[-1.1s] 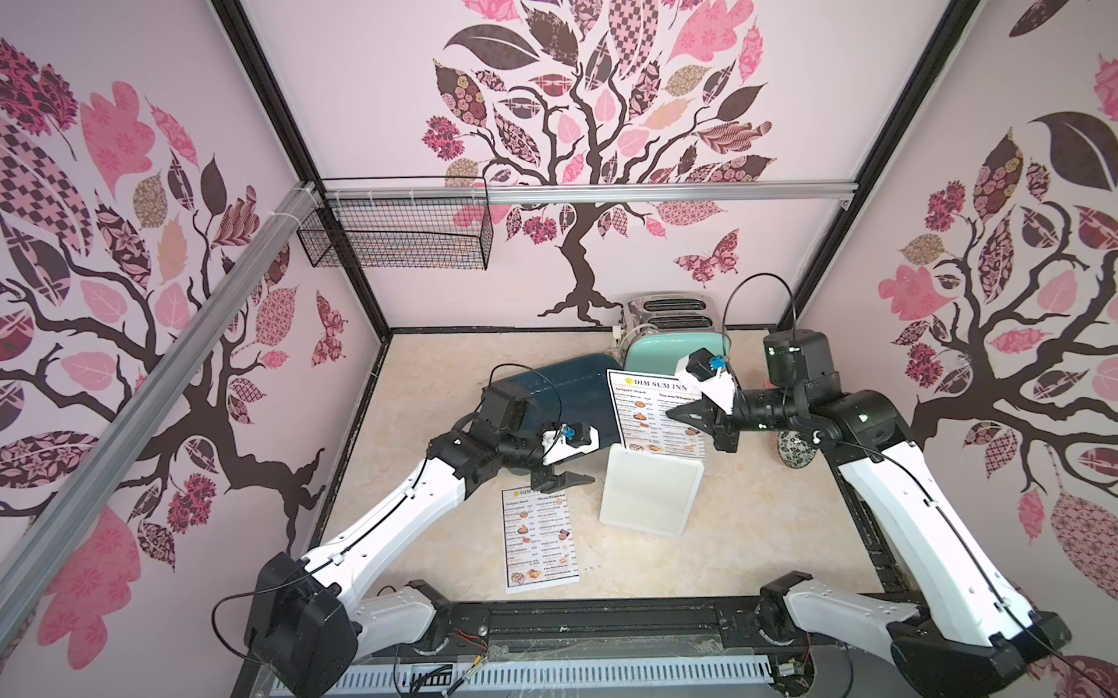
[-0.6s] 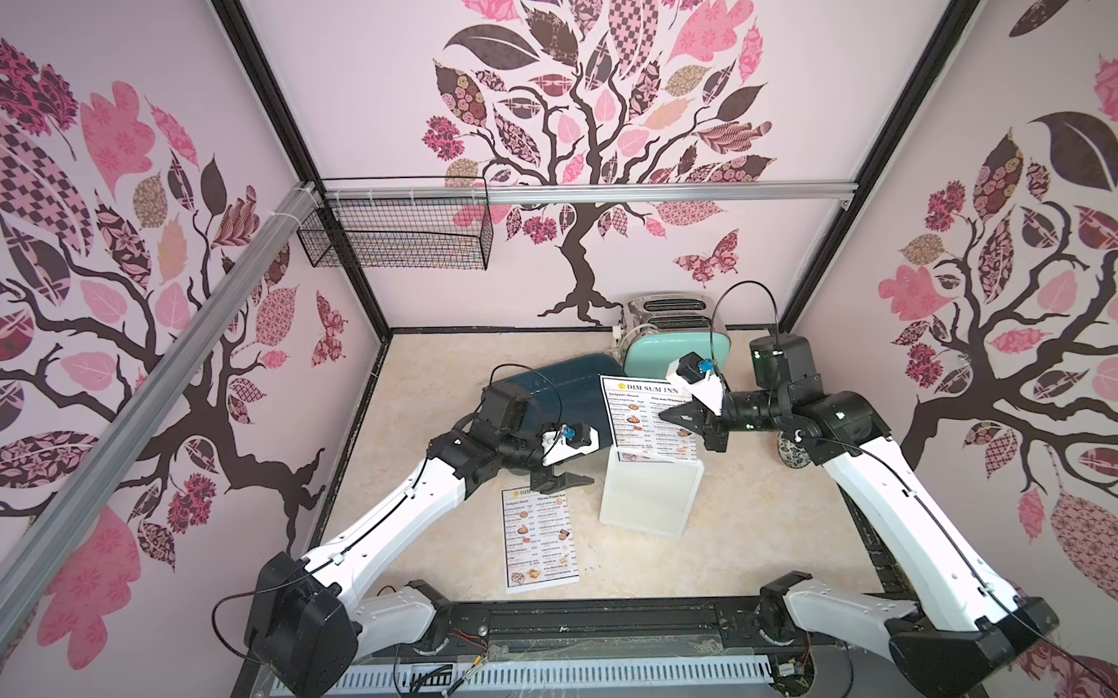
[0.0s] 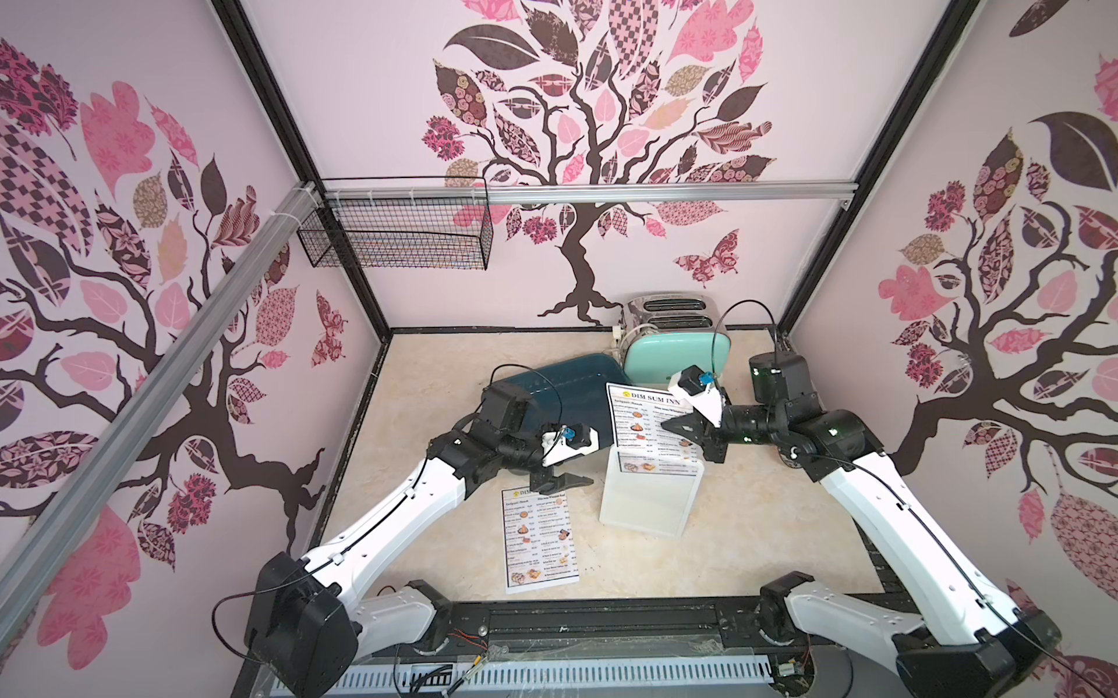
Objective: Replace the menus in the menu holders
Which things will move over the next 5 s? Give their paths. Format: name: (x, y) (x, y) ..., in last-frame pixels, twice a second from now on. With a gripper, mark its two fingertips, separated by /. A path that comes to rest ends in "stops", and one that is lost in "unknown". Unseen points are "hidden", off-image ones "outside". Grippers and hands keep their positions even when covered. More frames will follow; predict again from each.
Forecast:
Dim Sum Inn menu sheet: (655, 429) (660, 436) (660, 431) (664, 436) (657, 455) (658, 463) (657, 474) (652, 487) stops
robot's left gripper: (590, 450)/(592, 483) (588, 452)/(591, 484) (587, 453)/(590, 486) (586, 454)/(589, 487) (586, 454)/(589, 486) (586, 454)/(589, 486) (586, 453)/(589, 485) (584, 447)/(590, 479) (584, 445)/(591, 476) (605, 458)/(611, 486) (624, 455)/(627, 469)
robot's right gripper: (662, 423)/(662, 423) (669, 432)/(669, 432) (665, 425)/(667, 422) (671, 432)/(672, 431) (673, 430)/(680, 420) (678, 431)/(679, 429) (675, 440)/(688, 420) (663, 421)/(687, 410) (671, 447)/(698, 438) (687, 423)/(720, 413) (695, 421)/(728, 411)

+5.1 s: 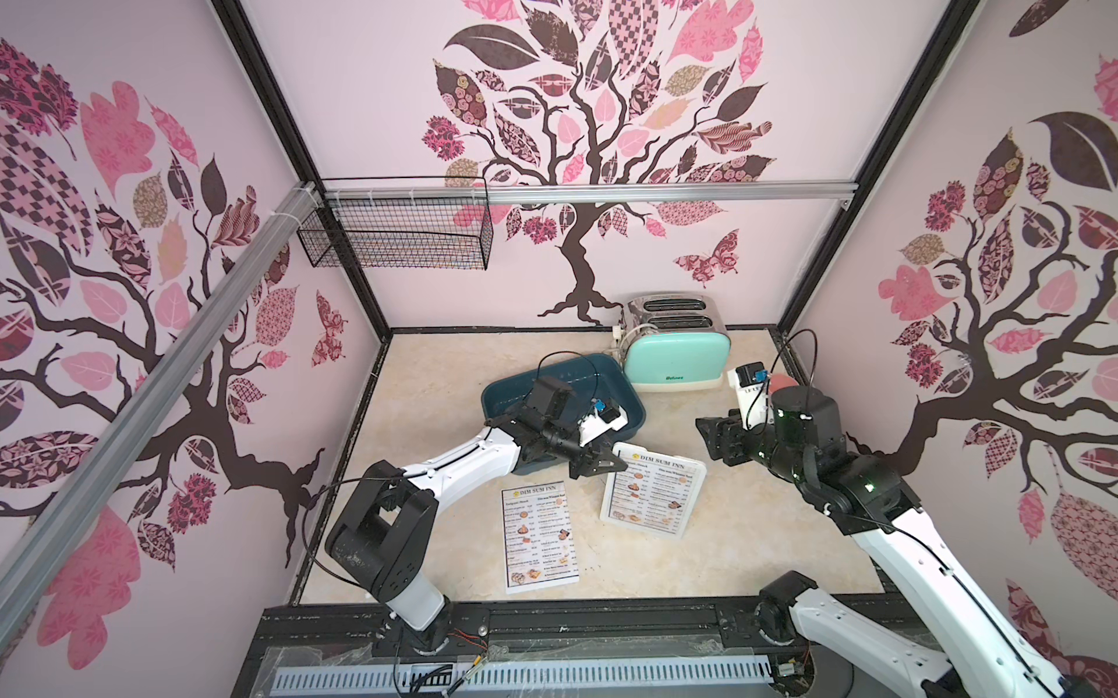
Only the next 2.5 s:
robot's left gripper: (625, 459)/(626, 468) (618, 468)/(619, 472) (603, 465)/(611, 485) (464, 406)/(506, 412) (396, 445)/(440, 433) (425, 431)/(465, 425)
robot's right gripper: (696, 421)/(728, 411) (696, 421)/(728, 410) (712, 406)/(747, 402) (735, 427)/(770, 435) (720, 414)/(752, 417) (714, 416)/(750, 417)

